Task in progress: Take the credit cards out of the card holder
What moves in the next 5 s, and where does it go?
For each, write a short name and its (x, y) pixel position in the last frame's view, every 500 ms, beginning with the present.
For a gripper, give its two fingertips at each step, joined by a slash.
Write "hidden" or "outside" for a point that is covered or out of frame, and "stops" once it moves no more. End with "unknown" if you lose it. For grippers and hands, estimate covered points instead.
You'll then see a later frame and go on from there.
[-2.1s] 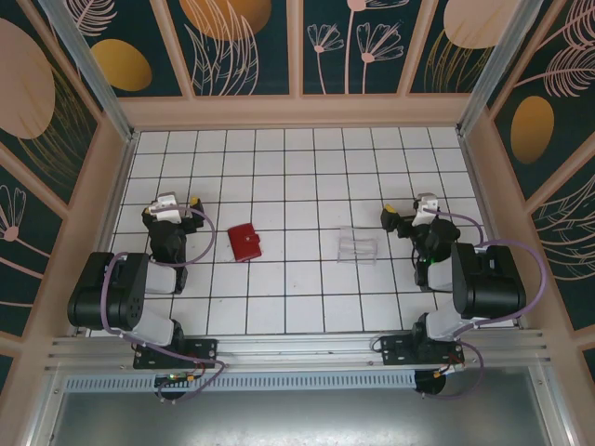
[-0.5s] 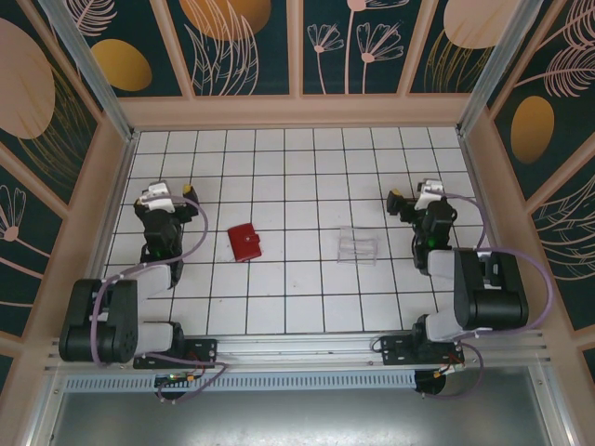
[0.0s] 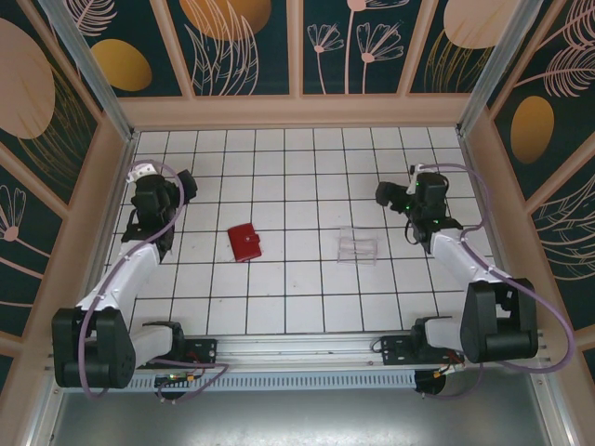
clear plastic card stand: (357, 245) (357, 245) (357, 245) (357, 245) (335, 227) (313, 208) stops
robot's left gripper: (151, 191)/(181, 175) (163, 188)/(194, 175) (157, 199)/(191, 189) (151, 199)/(186, 190) (151, 199)/(186, 190) (156, 201)/(190, 193) (160, 203)/(193, 195) (161, 206)/(195, 199) (181, 213)/(210, 204) (215, 229)/(236, 220) (237, 236)/(254, 230)
robot's right gripper: (384, 187)/(412, 193) (370, 219)/(389, 222) (376, 232)/(386, 234) (374, 235)/(380, 236) (366, 231)/(368, 231) (332, 200)/(332, 200) (325, 196)/(325, 196) (325, 196)/(329, 196) (313, 191)/(318, 191) (301, 195)/(307, 194) (307, 199)/(313, 198)

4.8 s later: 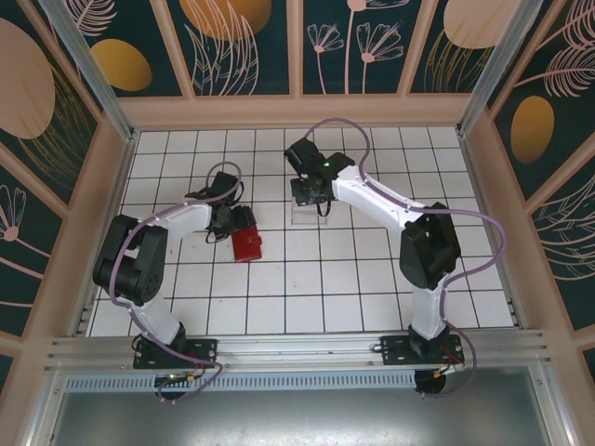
red card holder: (246, 242) (254, 259) (270, 272) (273, 271) stops
robot's left gripper: (230, 231)/(249, 223) (239, 250)/(254, 244) (254, 265)/(268, 259) (264, 259)/(280, 254) (239, 253)/(253, 246) (233, 256)/(247, 248) (236, 256)/(249, 248) (244, 257)/(254, 251) (246, 257)/(256, 250) (240, 256)/(249, 250) (235, 256)/(245, 251)
robot's right gripper: (305, 196)/(311, 195) (310, 201)/(316, 200) (317, 213)/(323, 212) (302, 242)/(307, 238) (285, 266)/(291, 258) (280, 273)/(285, 263) (282, 274)/(286, 266) (282, 270)/(284, 268) (278, 266)/(282, 258) (274, 252)/(287, 247) (273, 264)/(289, 263)

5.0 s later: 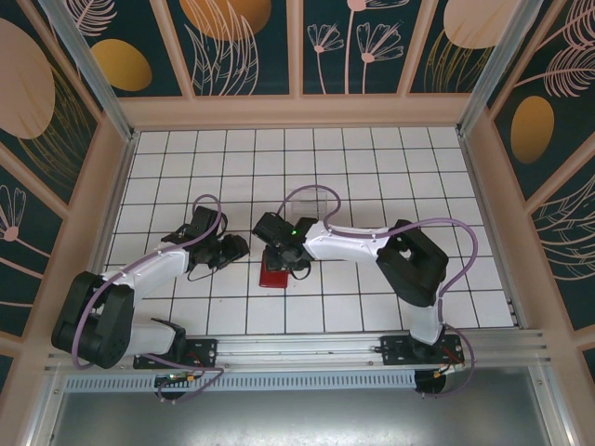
robot's left gripper: (235, 256)/(245, 251) (235, 257)/(246, 252) (240, 258)/(252, 253) (250, 261)/(266, 254) (253, 260)/(273, 252) (253, 262)/(275, 252) (253, 259)/(269, 253) (250, 258)/(257, 255) (253, 260)/(258, 258) (261, 264)/(265, 262) (252, 260)/(259, 258)
robot's right gripper: (274, 264)/(289, 263) (281, 265)/(293, 264) (290, 263)/(292, 263) (287, 253)/(287, 253) (285, 252)/(285, 252) (283, 250)/(284, 250) (284, 251)/(285, 251) (294, 252)/(294, 252) (304, 253)/(304, 253) (298, 247)/(298, 247) (290, 248)/(290, 248)

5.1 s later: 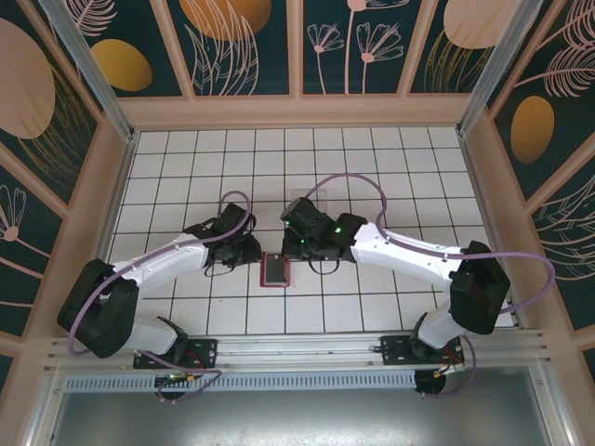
red card holder: (275, 269) (274, 269) (279, 277) (287, 276) (295, 275) (299, 274) stops
black credit card: (274, 268) (272, 269) (277, 276) (282, 275) (287, 275) stops
robot's left gripper: (250, 256)/(257, 254) (250, 252)/(258, 250) (254, 253)/(261, 251) (257, 253)/(265, 252) (270, 258)/(277, 256) (276, 257)/(282, 255) (281, 255)/(287, 254) (283, 256)/(287, 255) (289, 264)/(292, 263) (285, 265)/(288, 265) (282, 258)/(286, 258)
robot's right gripper: (290, 248)/(290, 248) (284, 251)/(284, 251) (295, 261)/(295, 261) (322, 255)/(322, 255) (340, 265)/(341, 265) (337, 257)/(346, 259) (324, 239)/(333, 240) (315, 263)/(316, 263) (318, 274)/(319, 274) stops

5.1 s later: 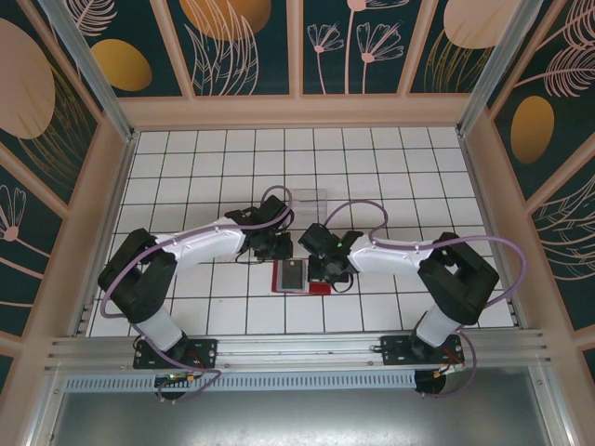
robot's left gripper: (284, 254)/(288, 254) (283, 259)/(288, 258) (286, 266)/(290, 265) (286, 267)/(289, 267) stops
robot's right gripper: (321, 277)/(321, 277) (312, 271)/(314, 271) (311, 269)/(313, 270) (303, 268)/(307, 269) (300, 271)/(305, 272) (300, 273)/(305, 275) (299, 274)/(302, 274) (297, 271)/(301, 272) (298, 272)/(303, 273) (296, 271)/(304, 274) (301, 270)/(310, 273)

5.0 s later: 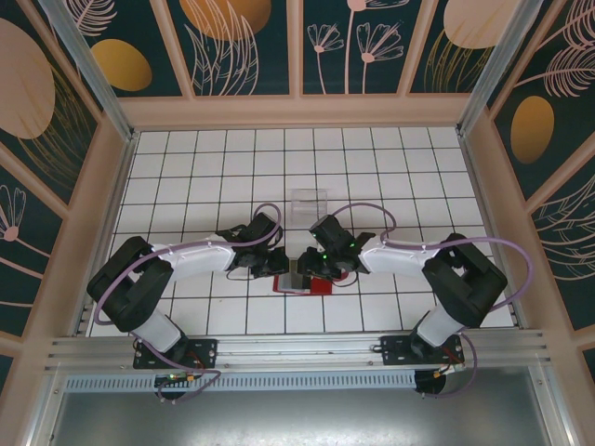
red card holder: (303, 277) (303, 277) (302, 277) (302, 277) (302, 277) (301, 277) (301, 277) (298, 276) (290, 278) stops
black credit card: (300, 275) (300, 275) (299, 275) (298, 275) (299, 275) (303, 274) (310, 272) (318, 267) (322, 242) (316, 224) (311, 213)
robot's left gripper: (284, 270)/(286, 269) (282, 269)/(285, 269) (282, 269)/(285, 269) (282, 269)/(285, 269) (282, 269)/(285, 269) (282, 269)/(284, 269) (280, 271)/(282, 270) (276, 271)/(279, 270) (269, 267)/(277, 266) (268, 271)/(276, 270) (268, 274)/(275, 273)
robot's right gripper: (301, 270)/(310, 273) (305, 269)/(313, 271) (305, 273)/(311, 275) (302, 274)/(309, 276) (305, 274)/(307, 275) (310, 273)/(311, 274) (316, 271)/(317, 271) (323, 266)/(323, 266) (326, 242)/(327, 242) (324, 227)/(325, 226) (316, 213)/(316, 213)

